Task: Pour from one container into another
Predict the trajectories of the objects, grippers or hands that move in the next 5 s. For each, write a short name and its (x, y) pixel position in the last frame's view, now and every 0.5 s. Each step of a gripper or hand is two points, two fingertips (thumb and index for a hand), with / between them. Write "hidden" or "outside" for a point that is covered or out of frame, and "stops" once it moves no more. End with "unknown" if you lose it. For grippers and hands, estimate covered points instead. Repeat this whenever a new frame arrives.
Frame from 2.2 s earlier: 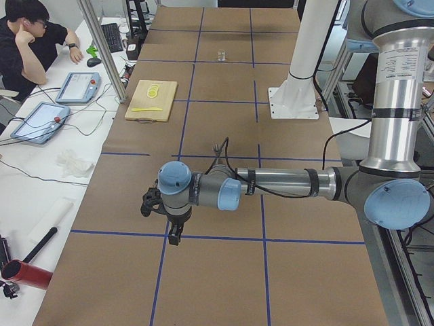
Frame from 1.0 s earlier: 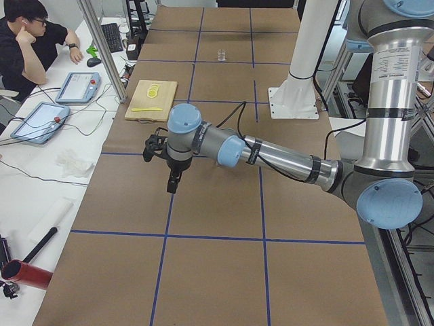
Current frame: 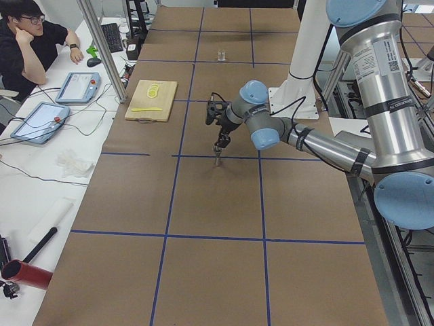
steel jigger: (218, 156) (218, 156) (218, 156) (218, 156) (218, 156) (218, 156) (218, 156) (218, 156) (218, 156) (217, 147) (217, 138)
hand on the left: (17, 29)/(22, 31) (17, 29)/(22, 31) (17, 29)/(22, 31) (18, 28)/(22, 31) (18, 28)/(22, 31) (18, 28)/(22, 31) (18, 28)/(26, 29) (18, 28)/(30, 27) stops
robot's left gripper: (216, 146)/(217, 127) (227, 145)/(226, 128) (229, 152)/(226, 136) (223, 159)/(220, 144) (216, 162)/(214, 148) (214, 163)/(212, 149) (215, 162)/(214, 151) (215, 162)/(214, 154) (215, 162)/(214, 156) (215, 157)/(214, 154) (215, 142)/(214, 138)
robot's right gripper: (216, 7)/(218, 4) (217, 11)/(219, 7) (224, 22)/(226, 16) (229, 33)/(231, 26) (232, 35)/(234, 28) (236, 36)/(237, 29) (238, 39)/(240, 33) (239, 40)/(240, 33) (240, 41)/(241, 34) (241, 42)/(242, 35) (241, 45)/(241, 37)

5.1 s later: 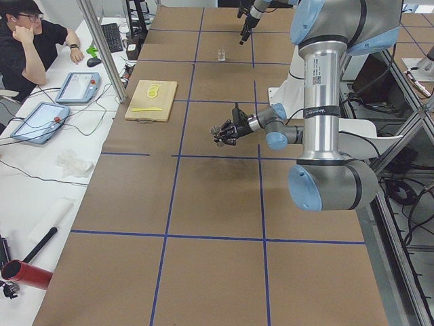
steel jigger: (217, 137) (217, 128) (218, 121) (218, 119) (219, 117) (219, 117) stops
robot's left gripper: (215, 139)/(215, 136) (214, 128)/(215, 125) (215, 123)/(216, 120) (215, 123)/(216, 119) (217, 120)/(218, 117) (216, 120)/(217, 117) stops
robot's right gripper: (240, 46)/(241, 37) (235, 51)/(236, 43) (230, 53)/(230, 44) (228, 55)/(228, 47) (227, 58)/(227, 50) (226, 60)/(225, 52) (222, 59)/(222, 50) (220, 61)/(220, 52) (219, 61)/(219, 52) (219, 61)/(219, 54) (216, 58)/(216, 54)

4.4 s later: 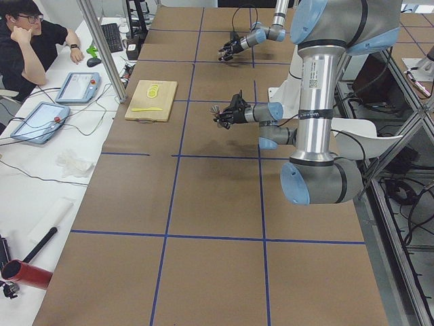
steel jigger: (217, 117) (217, 115) (218, 109) (219, 102) (218, 91) (215, 85) (214, 81) (214, 79) (214, 76) stops
small clear glass beaker: (222, 56) (219, 53) (216, 50) (213, 48) (209, 51) (209, 55) (210, 55) (209, 53) stops
robot's left gripper: (214, 120)/(215, 117) (214, 119)/(215, 115) (214, 117)/(215, 114) (216, 105)/(217, 102) (215, 95)/(217, 92) (212, 86)/(214, 84) (210, 88)/(212, 86) (210, 83)/(213, 81) (211, 79)/(213, 77) (213, 79)/(216, 77) (215, 78)/(217, 76)
robot's right gripper: (219, 61)/(219, 53) (217, 59)/(217, 54) (213, 54)/(213, 50) (211, 53)/(209, 48) (207, 56)/(205, 51) (208, 62)/(204, 57) (213, 63)/(207, 58) (212, 60)/(206, 55) stops

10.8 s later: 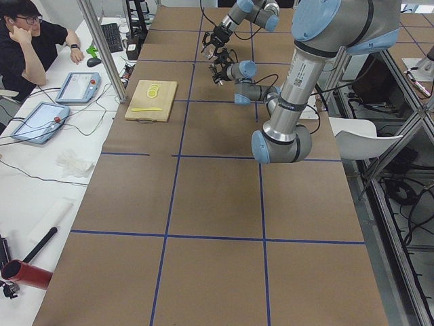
steel jigger: (216, 75) (214, 74) (211, 74) (206, 78) (198, 89) (197, 107) (196, 126) (197, 139) (200, 144) (203, 148) (204, 152)
small clear glass beaker: (208, 52) (204, 46) (204, 43) (207, 41) (208, 40) (209, 37) (210, 35) (211, 35) (211, 37) stops
robot's left gripper: (214, 78)/(216, 76) (213, 77)/(215, 75) (210, 76)/(212, 74) (206, 79)/(208, 77) (198, 93)/(200, 90) (196, 112)/(197, 109) (191, 132)/(192, 128) (195, 144)/(195, 140) (199, 151)/(199, 148) (200, 154)/(200, 150) (201, 159)/(201, 156)
robot's right gripper: (209, 60)/(202, 54) (203, 53)/(197, 46) (204, 50)/(199, 44) (206, 47)/(202, 43) (205, 45)/(204, 42) (209, 44)/(209, 40) (209, 41)/(209, 37) (207, 40)/(208, 36) (207, 42)/(209, 38) (210, 45)/(211, 41) (211, 46)/(212, 42)

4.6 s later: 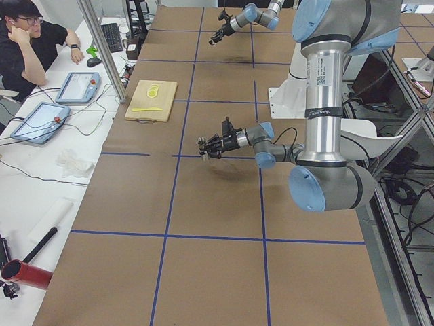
steel jigger: (203, 149) (204, 153) (204, 156) (205, 158) (206, 159) stops
small clear glass beaker: (212, 40) (213, 40) (214, 41) (214, 41) (214, 41) (214, 41) (214, 41) (214, 41) (214, 43) (215, 46) (216, 48)
robot's left gripper: (200, 154)/(200, 151) (201, 159)/(201, 156) (201, 161)/(200, 158) (202, 163)/(202, 160) (203, 163)/(203, 160) (203, 164)/(203, 159) (204, 165)/(204, 157) (209, 167)/(209, 153) (214, 167)/(215, 153) (221, 163)/(223, 150) (227, 157)/(231, 143)

